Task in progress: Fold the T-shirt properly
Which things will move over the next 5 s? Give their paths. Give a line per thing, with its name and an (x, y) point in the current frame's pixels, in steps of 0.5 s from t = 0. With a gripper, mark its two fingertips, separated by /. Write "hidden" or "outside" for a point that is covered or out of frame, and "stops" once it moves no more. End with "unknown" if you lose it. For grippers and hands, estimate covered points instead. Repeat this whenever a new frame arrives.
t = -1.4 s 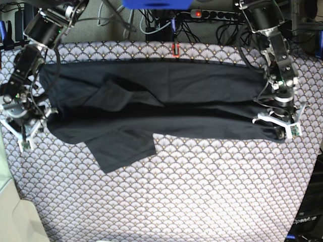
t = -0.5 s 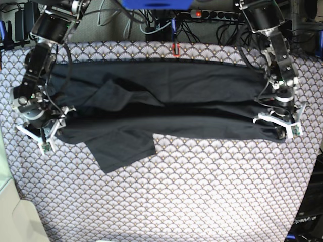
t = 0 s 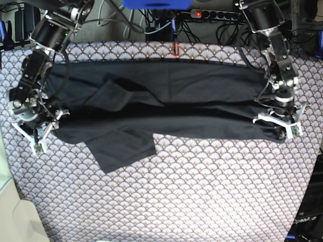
dark grey T-shirt: (155, 105) (156, 105) (156, 105) (156, 105) (158, 103) (162, 97) (163, 93) (160, 90) (158, 87) (156, 85) (156, 83)
robot's left gripper: (281, 137)/(280, 138) (281, 137)/(280, 138) (281, 137)/(280, 137) (283, 140)/(282, 140) (285, 132)/(283, 132) (301, 120)/(300, 120) (303, 117)/(302, 117) (299, 105)/(298, 105) (291, 89)/(291, 89) (288, 82)/(287, 83) (285, 83)/(280, 84)
robot's right gripper: (55, 131)/(43, 134) (61, 123)/(49, 125) (63, 121)/(51, 124) (58, 123)/(58, 123) (52, 110)/(52, 110) (50, 96)/(50, 96) (50, 84)/(49, 84) (57, 69)/(56, 69) (47, 67)/(47, 67) (50, 62)/(49, 62) (51, 60)/(50, 60)

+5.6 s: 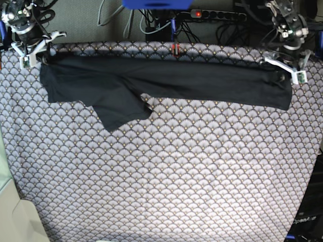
robot's left gripper: (288, 79)/(279, 80) (295, 75)/(279, 78) (303, 69)/(288, 73) (303, 71)/(288, 74) (301, 69)/(285, 72) (301, 69)/(286, 72) (301, 70)/(286, 73) (300, 69)/(285, 73) (300, 69)/(285, 73) (300, 70)/(285, 73) (300, 72)/(285, 76)
robot's right gripper: (49, 62)/(49, 62) (44, 63)/(40, 63) (36, 64)/(24, 65) (22, 84)/(9, 85) (62, 119)/(48, 123) (92, 112)/(80, 116) (101, 122)/(89, 125) (114, 120)/(103, 123) (116, 120)/(105, 123) (109, 124)/(97, 128) (118, 120)/(107, 124)

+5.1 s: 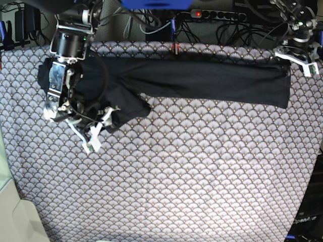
robot's right gripper: (118, 120)/(107, 124) (109, 121)/(108, 121) (90, 120)/(89, 121) (96, 96)/(94, 97) (92, 81)/(91, 82) (93, 67)/(92, 69) (88, 62)/(88, 63) (74, 68)/(73, 69) (72, 68)/(71, 69) (65, 64)/(64, 65) (58, 79)/(57, 80)

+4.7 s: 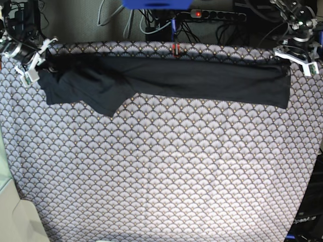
robot's right gripper: (60, 69)/(59, 70) (63, 92)/(62, 93) (85, 112)/(76, 120) (103, 112)/(91, 122) (105, 111)/(94, 119) (108, 101)/(97, 109) (110, 93)/(99, 101) (108, 97)/(105, 99) (107, 104)/(106, 105) (112, 76)/(111, 77) (116, 64)/(115, 65)

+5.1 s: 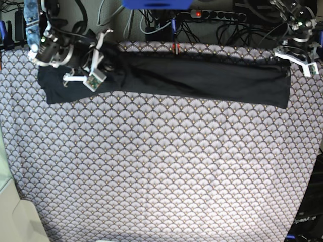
robot's left gripper: (300, 72)/(285, 76) (299, 72)/(285, 75) (299, 71)/(285, 75) (307, 80)/(292, 83) (272, 99)/(270, 99) (279, 96)/(277, 96) stops
robot's right gripper: (112, 68)/(111, 69) (86, 89)/(85, 90) (93, 87)/(92, 88) (101, 84)/(100, 85) (101, 84)/(100, 86) (100, 86)/(99, 87) (92, 93)/(91, 94) (94, 86)/(85, 97) (68, 84)/(53, 94) (82, 53)/(68, 62) (94, 38)/(81, 47)

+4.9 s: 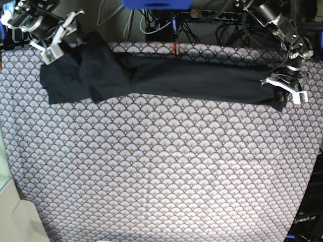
robot's right gripper: (89, 40)/(75, 49) (98, 35)/(85, 44) (98, 36)/(84, 44) (84, 46)/(84, 47) (68, 65)/(67, 66) (63, 88)/(63, 89) (80, 81)/(79, 82) (74, 93)/(74, 93) (72, 102)/(72, 103) (73, 96)/(64, 103) (57, 117)/(44, 127)

